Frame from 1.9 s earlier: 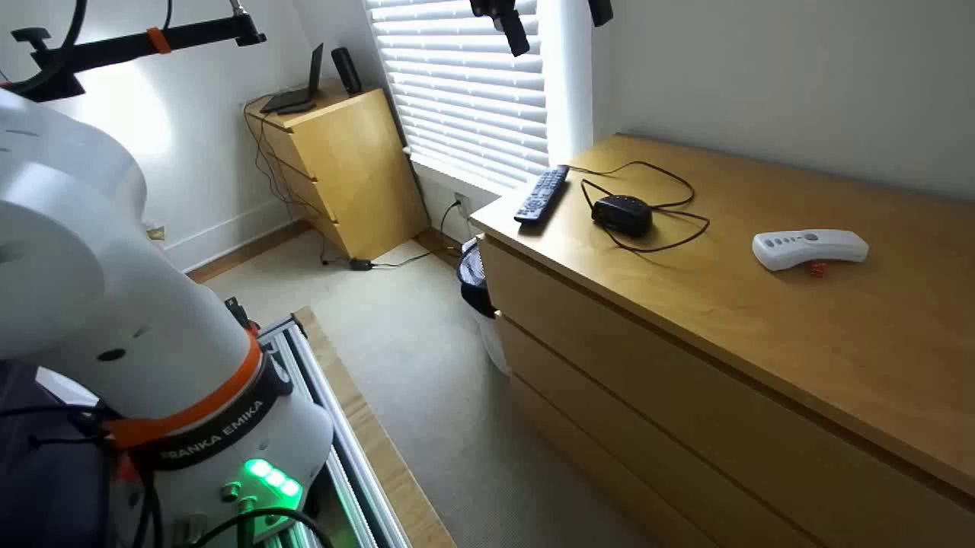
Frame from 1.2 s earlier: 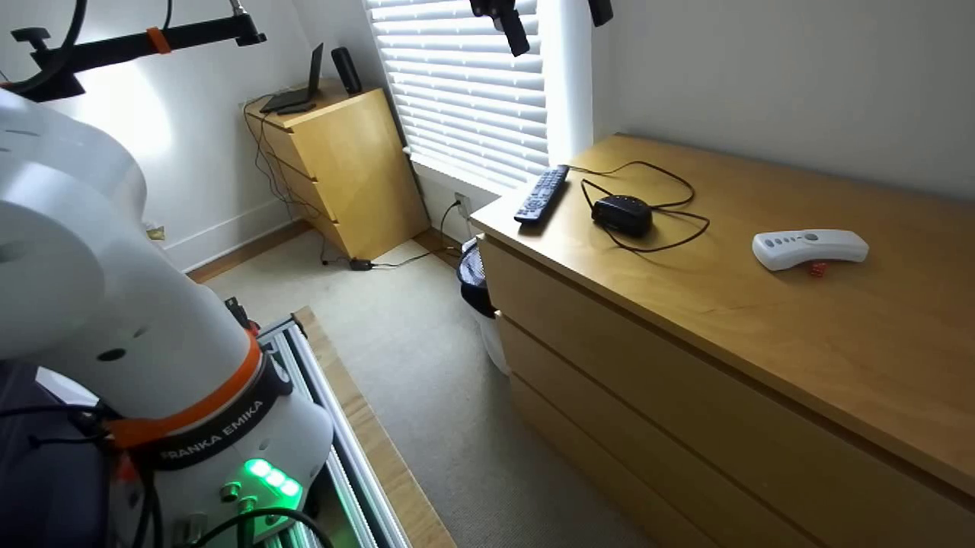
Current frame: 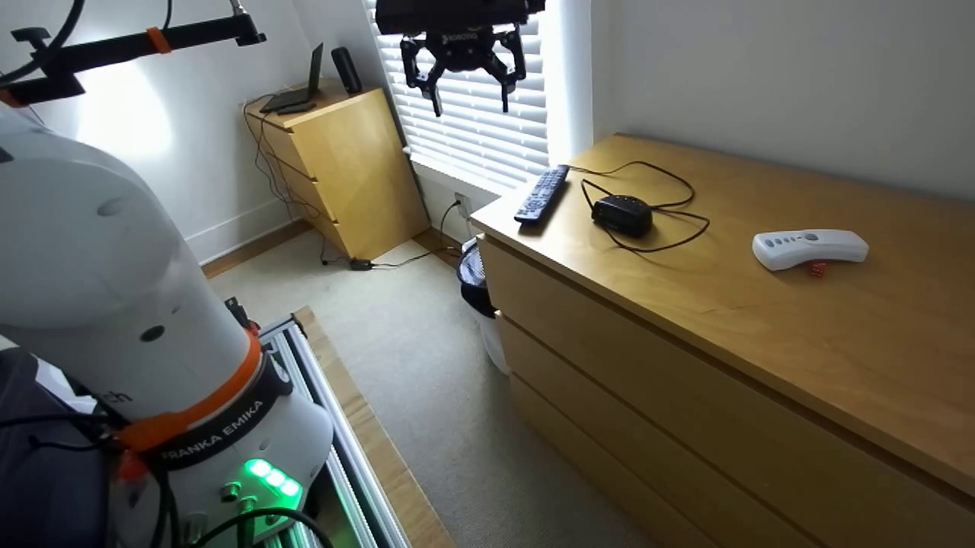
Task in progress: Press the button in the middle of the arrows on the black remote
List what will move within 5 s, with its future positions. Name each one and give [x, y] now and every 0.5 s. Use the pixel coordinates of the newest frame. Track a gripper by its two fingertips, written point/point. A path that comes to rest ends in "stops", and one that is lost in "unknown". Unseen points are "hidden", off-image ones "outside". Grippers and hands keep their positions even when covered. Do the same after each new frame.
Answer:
gripper: [504, 111]/[443, 116] [496, 133]/[438, 135] [498, 131]/[439, 133] [492, 143]/[439, 150] [509, 160]/[489, 166] [506, 169]/[506, 170] [514, 180]/[514, 180] [518, 190]/[518, 190] stops

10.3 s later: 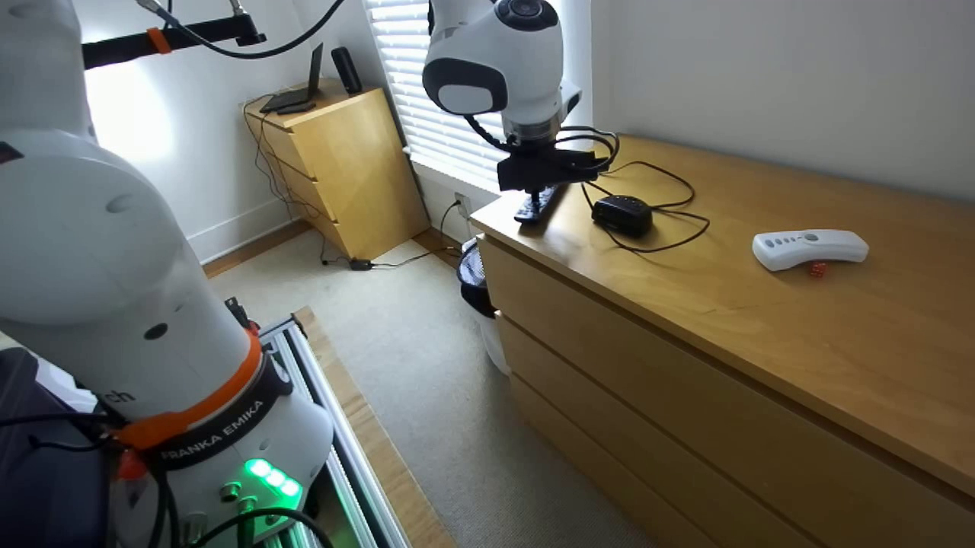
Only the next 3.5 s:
gripper: [534, 199]/[533, 199] [534, 200]/[533, 200] [534, 200]/[534, 200] [536, 200]/[536, 200] [542, 189]/[541, 189] [551, 183]/[542, 183] [574, 135]/[530, 135] [576, 99]/[512, 95]

